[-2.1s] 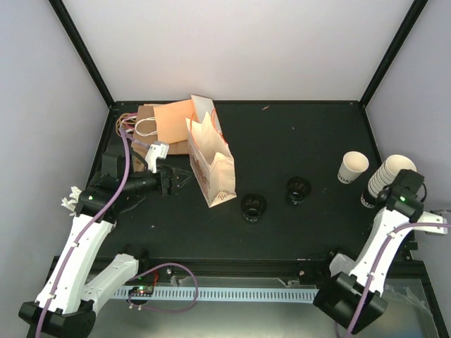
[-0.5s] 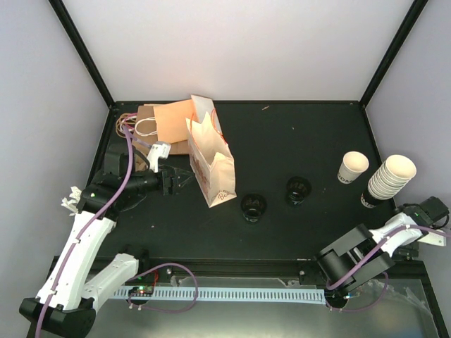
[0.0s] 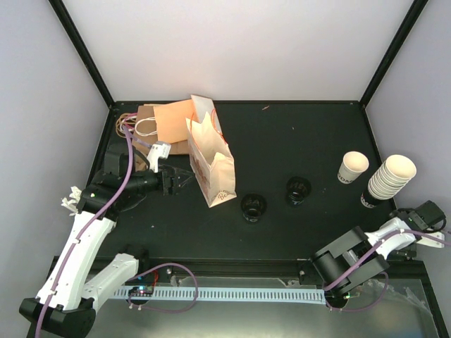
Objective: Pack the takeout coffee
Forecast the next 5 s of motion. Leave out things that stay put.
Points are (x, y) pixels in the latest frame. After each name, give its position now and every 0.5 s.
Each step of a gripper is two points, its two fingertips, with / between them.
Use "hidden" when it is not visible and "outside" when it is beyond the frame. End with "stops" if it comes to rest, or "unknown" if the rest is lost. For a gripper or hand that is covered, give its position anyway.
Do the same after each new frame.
stack of black lids: hidden (381, 220) (362, 211) (346, 208) (344, 210) stops
black plastic lid: hidden hidden (365, 208) (351, 205) (348, 206) (347, 207) (347, 207) (345, 209) stops
black plastic lid: hidden hidden (366, 206) (351, 204) (349, 205) (348, 206) (348, 206) (346, 208) stops
right gripper: (390, 213)/(393, 226) (379, 208)/(379, 223) (362, 197)/(360, 215) (351, 192)/(350, 216) (354, 191)/(352, 215) (359, 187)/(358, 210) (354, 189)/(360, 208) (336, 191)/(349, 208) (336, 196)/(349, 209) stops

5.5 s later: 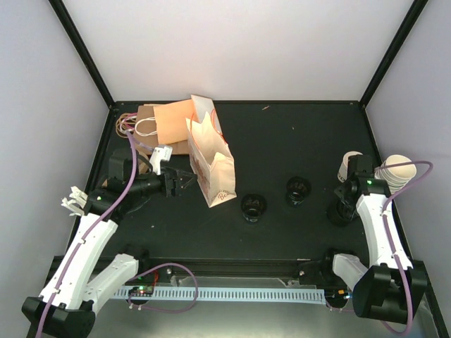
black plastic lid: (345, 210) (345, 210) (345, 210) (345, 210) (345, 210) (345, 210) (345, 210) (345, 210) (343, 209) (320, 213) (310, 217)
black plastic lid: (345, 208) (345, 208) (345, 208) (345, 208) (345, 208) (345, 208) (345, 208) (345, 208) (344, 207) (322, 210) (312, 207)
right gripper: (338, 199)/(350, 211) (337, 200)/(349, 212) (337, 200)/(349, 212) (337, 201)/(348, 211) (339, 200)/(349, 210) (338, 200)/(347, 210) (337, 201)/(344, 209) (336, 201)/(343, 209) (336, 202)/(341, 208) (315, 204)/(320, 209) (305, 202)/(311, 207)

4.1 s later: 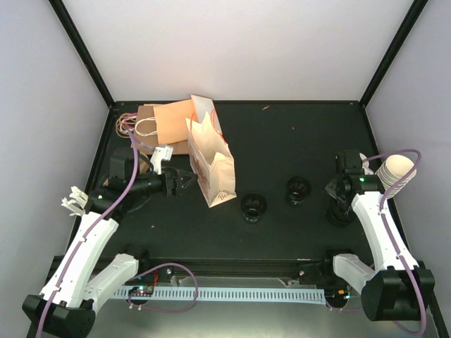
black plastic lid: (342, 209) (314, 214) (309, 217) stops
black plastic lid: (343, 207) (316, 210) (312, 206) (304, 194) (300, 187) stops
right gripper: (335, 202)/(341, 208) (310, 204)/(315, 210) (305, 201)/(310, 207) (295, 192)/(301, 195) (289, 187)/(296, 189) (287, 187)/(294, 189) (285, 187)/(292, 189) (285, 188)/(292, 190) (285, 188)/(292, 191) (286, 188)/(293, 190) (286, 186)/(295, 188)

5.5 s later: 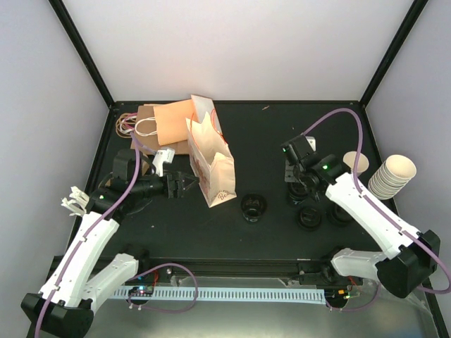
black coffee cup: (297, 191) (297, 191) (297, 191) (297, 191) (297, 191) (297, 190) (295, 188) (292, 186) (289, 184) (284, 183) (281, 184)
black plastic lid: (300, 186) (300, 186) (300, 186) (300, 186) (299, 186) (298, 185) (296, 183) (294, 181) (291, 179) (285, 177) (283, 178)
left gripper: (199, 178)/(199, 181) (196, 178)/(196, 181) (195, 178)/(195, 181) (194, 179)/(194, 182) (194, 179)/(194, 182) (194, 179)/(194, 182) (195, 179)/(195, 181) (197, 178)/(197, 181) (204, 181)/(203, 184) (222, 190)/(221, 193) (235, 188)/(234, 191)
right gripper: (289, 180)/(299, 182) (283, 156)/(283, 173) (282, 169)/(282, 188) (284, 171)/(284, 191) (288, 174)/(287, 194) (288, 174)/(287, 194) (287, 172)/(286, 192) (286, 170)/(284, 190) (284, 168)/(282, 188) (280, 167)/(278, 187) (277, 168)/(276, 187)

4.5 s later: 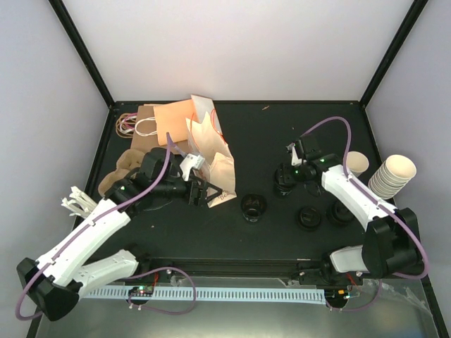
cream printed paper bag: (211, 162) (211, 162) (211, 162) (214, 160) (211, 157) (205, 157) (199, 156) (191, 152) (205, 155) (196, 155) (198, 154)
black plastic lid: (285, 177) (283, 178) (280, 179) (278, 181) (278, 181) (278, 181) (278, 182) (278, 182) stops
left gripper: (222, 190)/(221, 193) (235, 188)/(234, 191) (247, 186)/(246, 189) (261, 172)/(260, 176) (256, 169)/(254, 173) (236, 178)/(233, 181) (212, 190)/(208, 192) (204, 194)/(200, 196) (235, 177)/(233, 180) (263, 178)/(262, 182) (265, 170)/(262, 174)
right gripper: (280, 167)/(278, 187) (277, 168)/(276, 187) (274, 169)/(274, 188) (273, 170)/(273, 189) stops

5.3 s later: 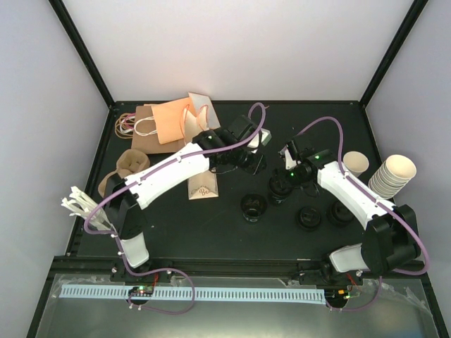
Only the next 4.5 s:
left gripper: (266, 165)/(263, 169) (268, 167)/(264, 171) (271, 172)/(266, 177) (271, 178)/(267, 182) stops

